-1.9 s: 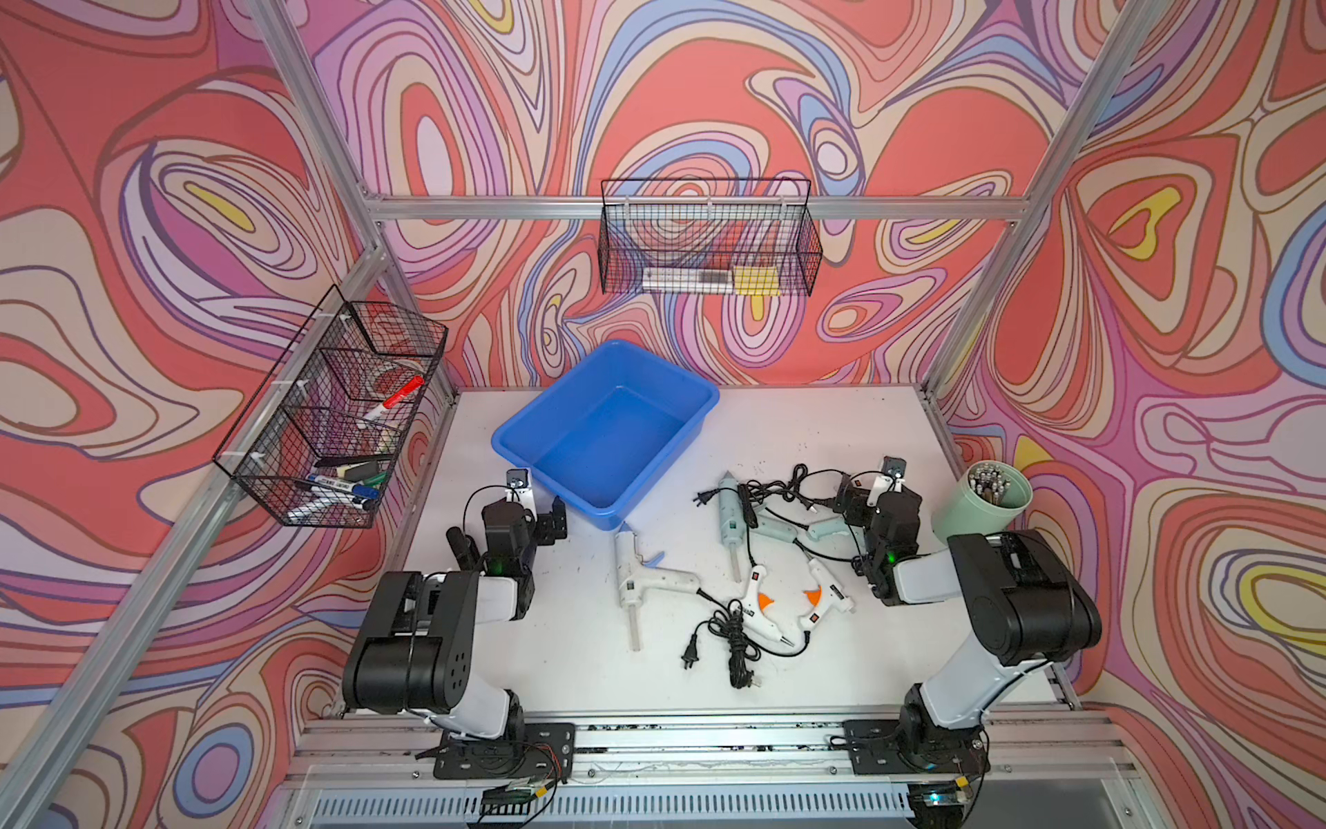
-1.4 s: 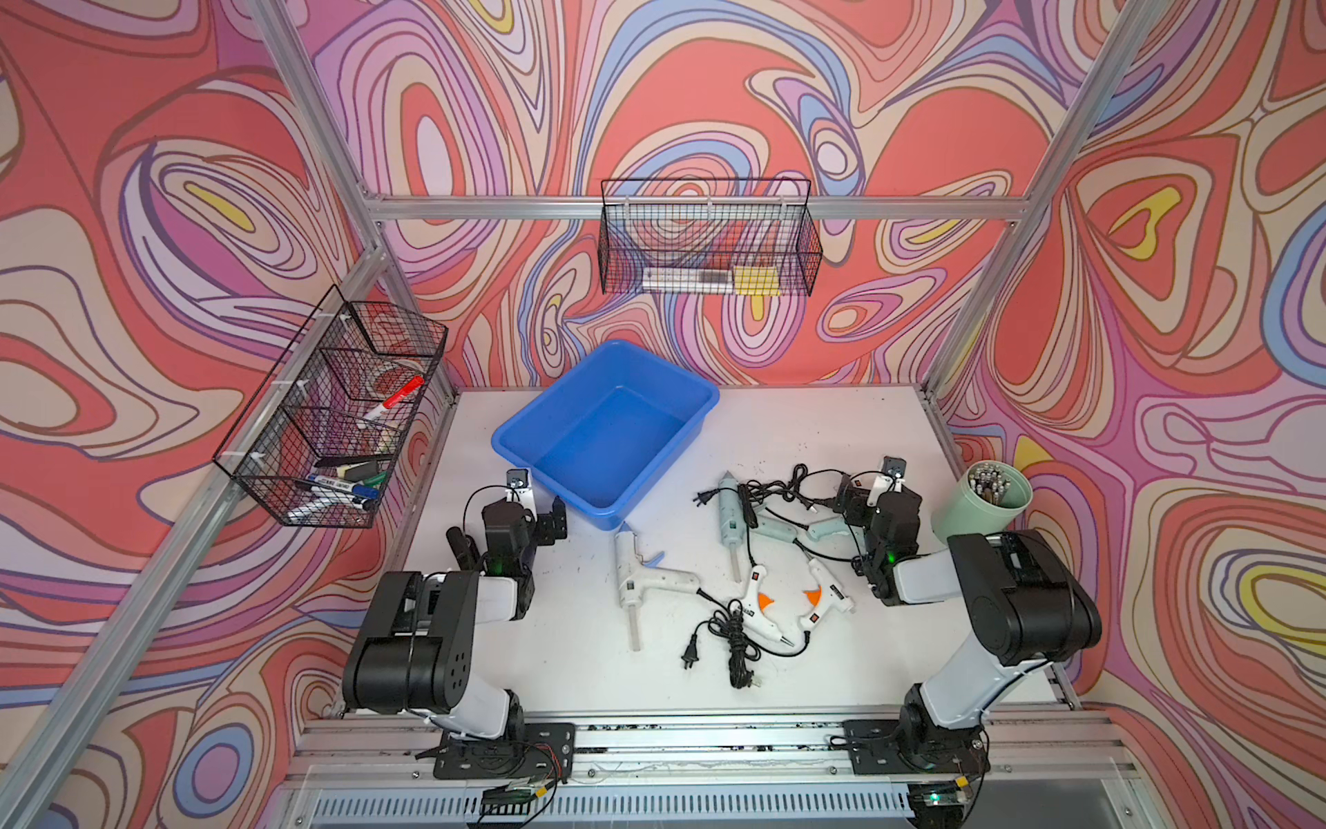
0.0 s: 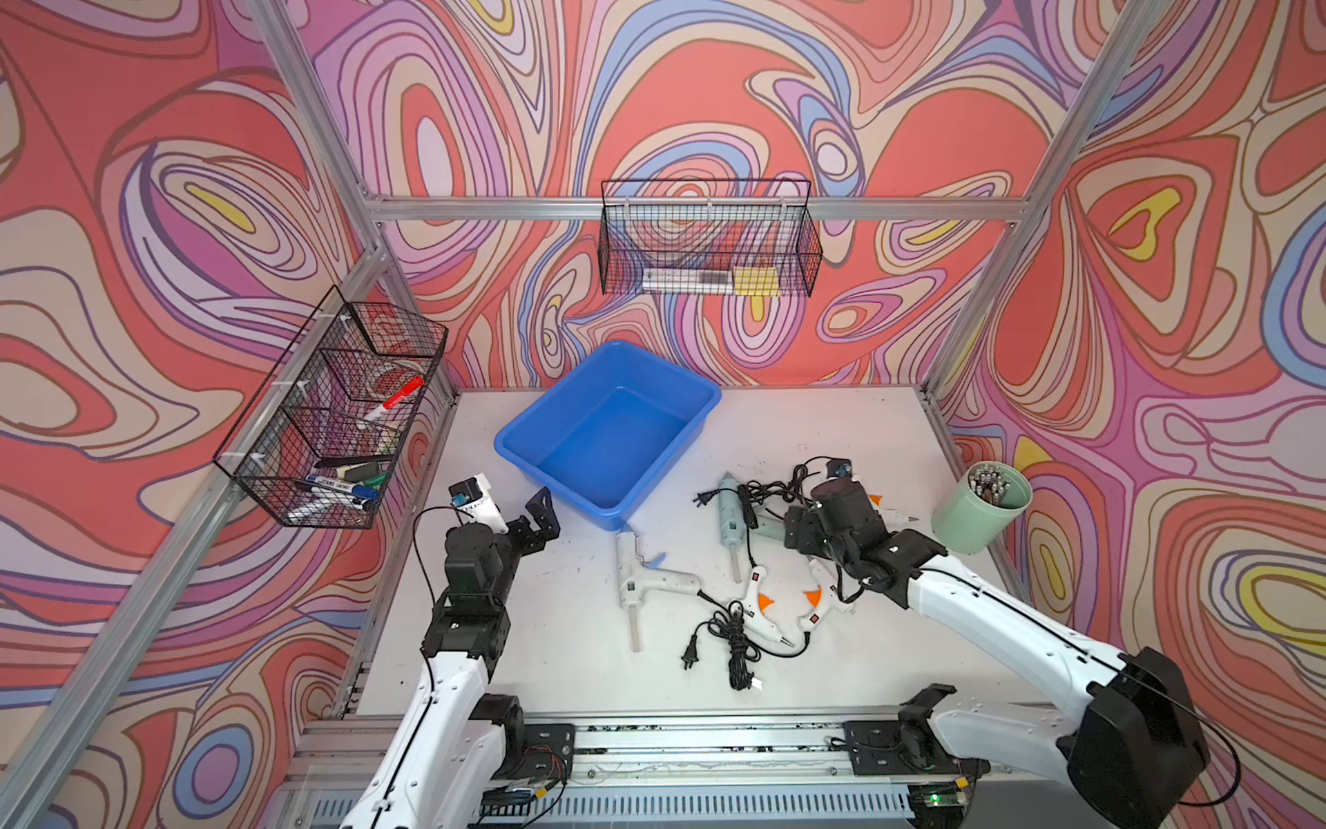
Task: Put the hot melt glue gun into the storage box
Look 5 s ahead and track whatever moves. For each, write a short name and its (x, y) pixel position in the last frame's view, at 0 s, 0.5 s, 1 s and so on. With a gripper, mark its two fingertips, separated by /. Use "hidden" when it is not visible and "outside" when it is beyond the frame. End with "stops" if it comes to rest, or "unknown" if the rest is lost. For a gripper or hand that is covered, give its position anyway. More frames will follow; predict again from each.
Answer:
large white glue gun: (646, 578) (646, 578) (646, 578) (648, 577) (666, 538) (678, 480) (669, 445) (664, 440) (659, 435) (647, 394) (622, 353)
robot's left gripper: (498, 507)/(546, 490) (496, 519)/(542, 497) (489, 524)/(536, 500) (483, 522)/(531, 497) (481, 520)/(529, 494) (529, 464)/(571, 449) (636, 438)/(656, 443) (645, 441)/(662, 445) (654, 457)/(664, 458) (658, 439)/(667, 435) (615, 351)/(623, 341)
robot's right gripper: (787, 518)/(833, 521) (682, 567)/(714, 550) (657, 596)/(681, 567) (663, 602)/(673, 587) (690, 578)/(702, 562) (702, 518)/(719, 503) (684, 490)/(701, 474) (676, 494)/(692, 477) (669, 490)/(686, 473) (663, 485)/(702, 450) (727, 456)/(789, 436)

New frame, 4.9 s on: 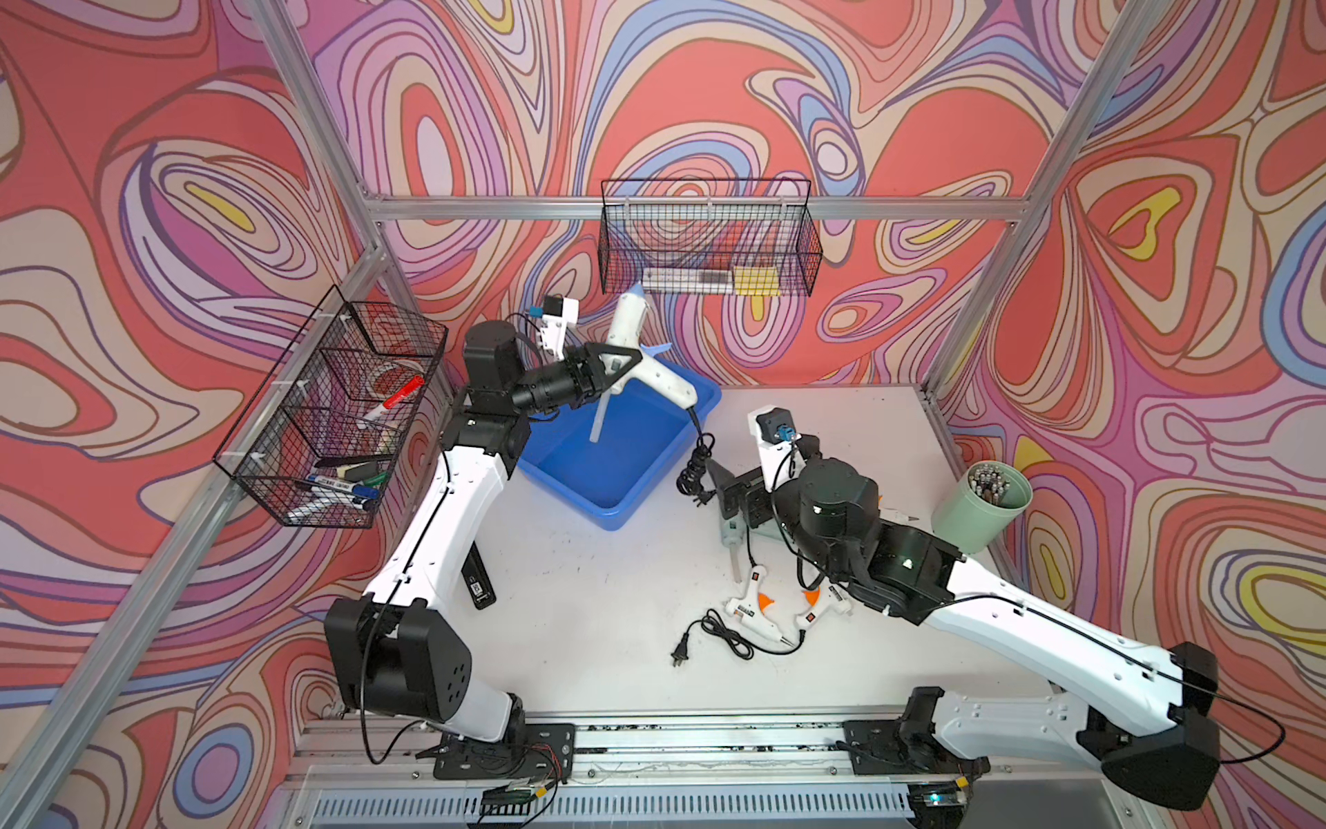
large white glue gun: (636, 359) (585, 353) (590, 396) (602, 434) (600, 452) stops
small white glue gun with orange trigger: (758, 609) (758, 609) (758, 609) (758, 609) (758, 609) (757, 608) (756, 606) (756, 596) (748, 566) (735, 534) (729, 523)
robot's left gripper: (632, 365)/(640, 356) (573, 353)/(588, 343) (579, 405)/(596, 396) (594, 442)/(610, 434) (563, 440)/(601, 429) (539, 424)/(586, 413) (535, 437)/(586, 428) (536, 452)/(587, 442) (598, 482)/(642, 480) (670, 531)/(703, 541) (696, 527)/(717, 533)
robot's right gripper: (711, 461)/(770, 434) (742, 472)/(805, 462) (738, 505)/(797, 497) (760, 553)/(809, 551) (763, 579)/(793, 583) (754, 576)/(777, 580) (749, 578)/(769, 582) (752, 574)/(761, 577) (743, 532)/(754, 535) (726, 494)/(736, 497) (719, 486)/(728, 489)

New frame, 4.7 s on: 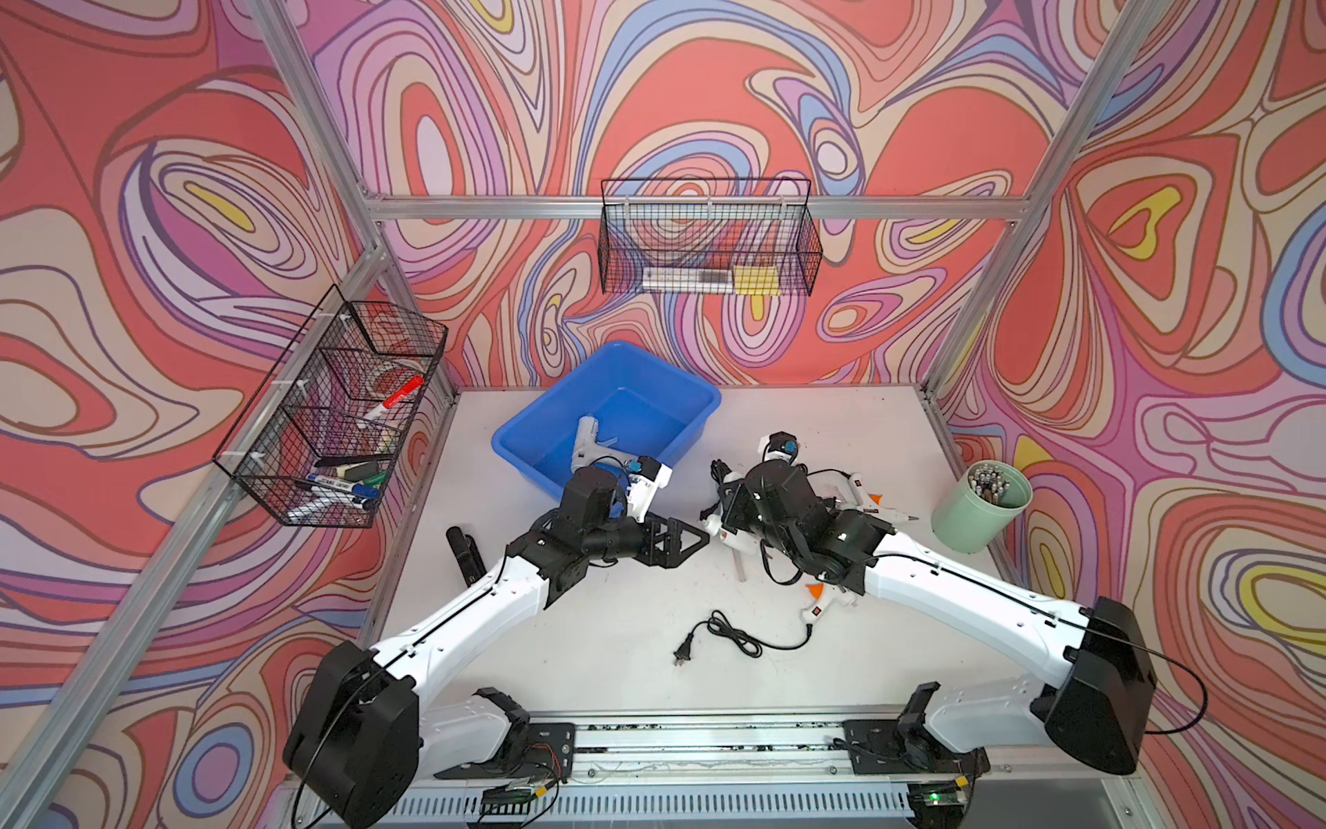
small white glue gun with orange trigger: (729, 524) (729, 522) (725, 522) (721, 520) (690, 433) (648, 395) (637, 415) (636, 437) (641, 446) stops
robot's left gripper: (680, 530)/(708, 539) (707, 528)/(724, 533) (720, 520)/(728, 521) (712, 522)/(720, 522) (682, 442)/(693, 442) (637, 390)/(647, 388) (637, 427)/(646, 424) (625, 439)/(634, 435) (606, 450)/(631, 442) (584, 449)/(625, 438) (567, 455)/(612, 443)
robot's right gripper: (723, 488)/(733, 491) (717, 485)/(727, 488) (716, 484)/(726, 487) (701, 479)/(743, 489) (747, 454)/(798, 466) (767, 475)/(822, 488) (782, 510)/(835, 524) (767, 542)/(808, 551) (731, 546)/(767, 551) (720, 531)/(752, 536) (721, 529)/(745, 533)

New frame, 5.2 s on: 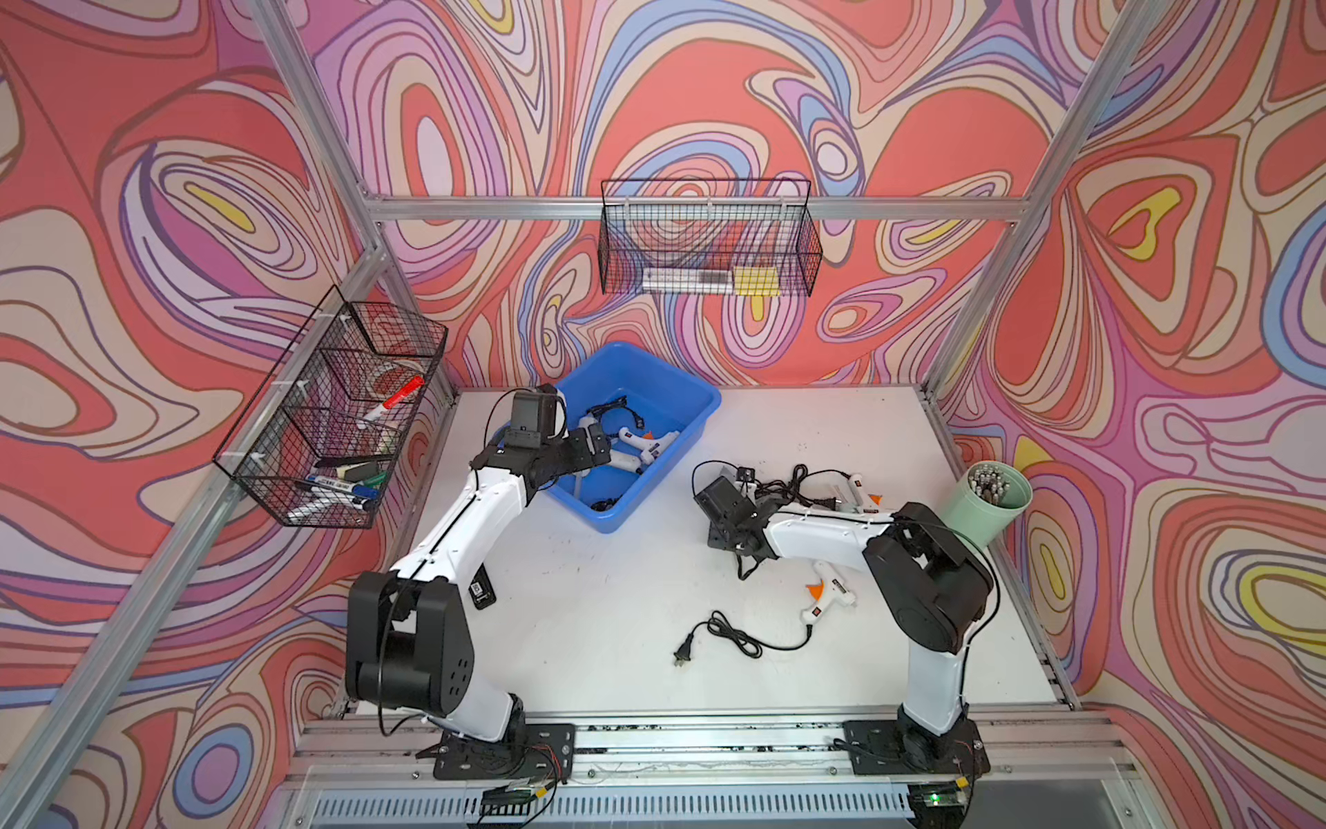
large mint green glue gun: (748, 520) (740, 510) (717, 506) (709, 504) (704, 503) (704, 500) (702, 479) (679, 413) (629, 373) (597, 376) (603, 408)
robot's left gripper: (563, 455)/(608, 442) (570, 465)/(613, 448) (619, 486)/(657, 470) (647, 503)/(681, 481) (671, 505)/(701, 482) (683, 489)/(696, 478) (692, 471)/(704, 459) (666, 409)/(676, 396) (610, 362)/(618, 346) (563, 362)/(572, 346) (584, 406)/(592, 390)
robot's right gripper: (720, 528)/(742, 531) (717, 525)/(739, 524) (695, 519)/(716, 514) (686, 523)/(706, 517) (683, 521)/(703, 514) (685, 525)/(705, 518) (686, 512)/(731, 499) (751, 488)/(807, 485) (765, 497)/(822, 498) stops

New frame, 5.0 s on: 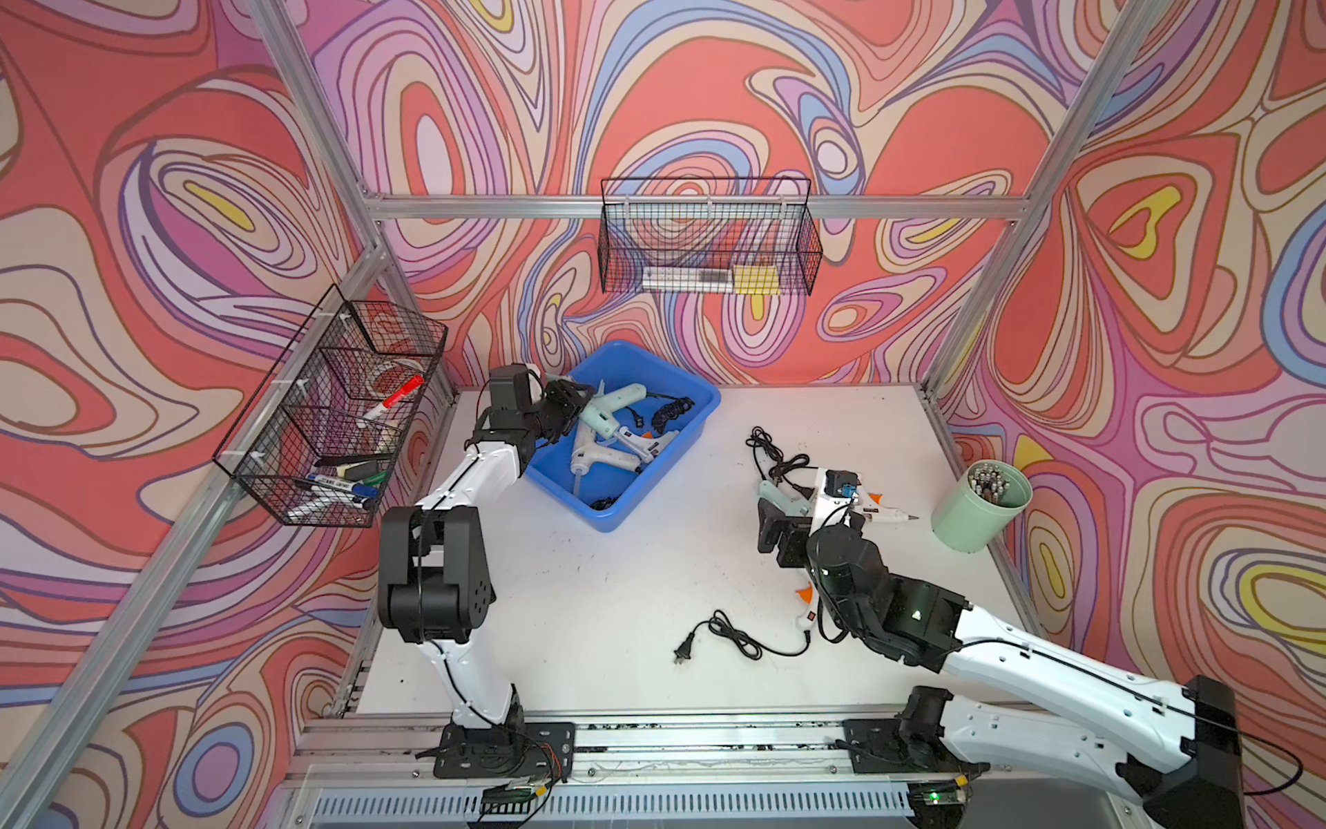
large mint green glue gun: (603, 408) (603, 435) (607, 444) stops
small white glue gun with orange trigger: (816, 597) (816, 597) (816, 597) (816, 597) (816, 597) (816, 597) (811, 583) (799, 548) (786, 512) (772, 482) (760, 476)
robot's left gripper: (584, 406)/(592, 390) (586, 428)/(597, 413) (585, 442)/(599, 426) (553, 432)/(585, 402) (528, 441)/(567, 410) (538, 449)/(579, 421) (539, 456)/(580, 428) (539, 456)/(580, 428) (596, 466)/(637, 446) (690, 468)/(727, 458) (731, 470)/(759, 463)
robot's right gripper: (763, 503)/(821, 504) (765, 497)/(824, 500) (794, 511)/(853, 525) (821, 561)/(878, 587) (820, 590)/(864, 617) (800, 598)/(834, 617) (796, 606)/(821, 619) (807, 609)/(818, 614) (786, 551)/(796, 553) (763, 502)/(772, 504) (751, 497)/(760, 498)

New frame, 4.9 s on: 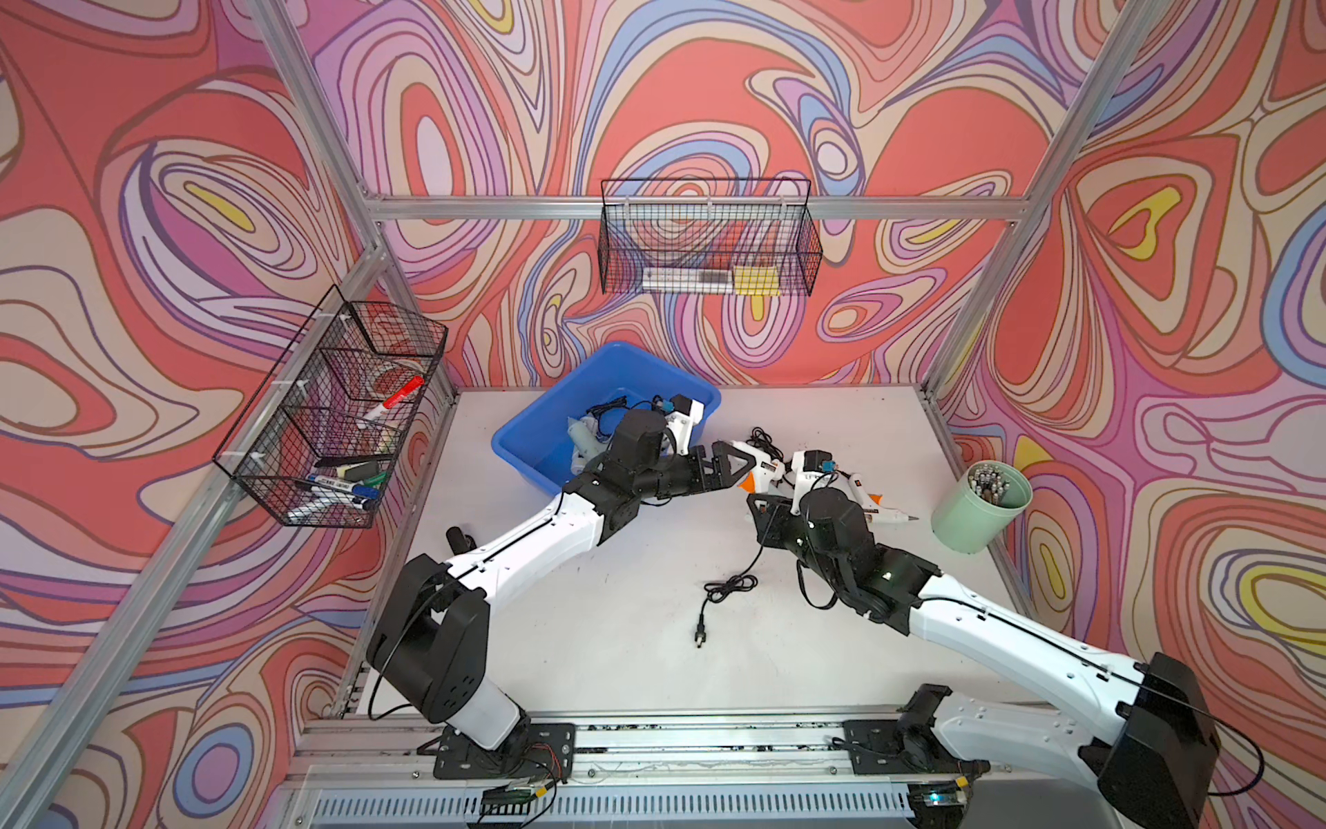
small white glue gun with orange trigger: (760, 477) (756, 475) (754, 475) (743, 455) (690, 355) (617, 278) (605, 309) (611, 359) (637, 381) (647, 407) (651, 421)
robot's left gripper: (723, 470)/(755, 462) (749, 459)/(764, 455) (747, 457)/(754, 455) (735, 441)/(743, 438) (676, 333)/(683, 329) (595, 256)/(602, 250) (582, 289)/(589, 282) (592, 341)/(598, 334) (624, 371)/(630, 364) (633, 392)/(640, 386) (634, 411)/(647, 401)
robot's right gripper: (752, 497)/(761, 499) (747, 498)/(756, 499) (748, 496)/(757, 497) (736, 489)/(774, 494) (765, 479)/(812, 486) (804, 492)/(857, 511) (814, 500)/(866, 524) (813, 503)/(866, 527) (810, 505)/(863, 529) (803, 507)/(857, 529) (799, 509)/(851, 529)

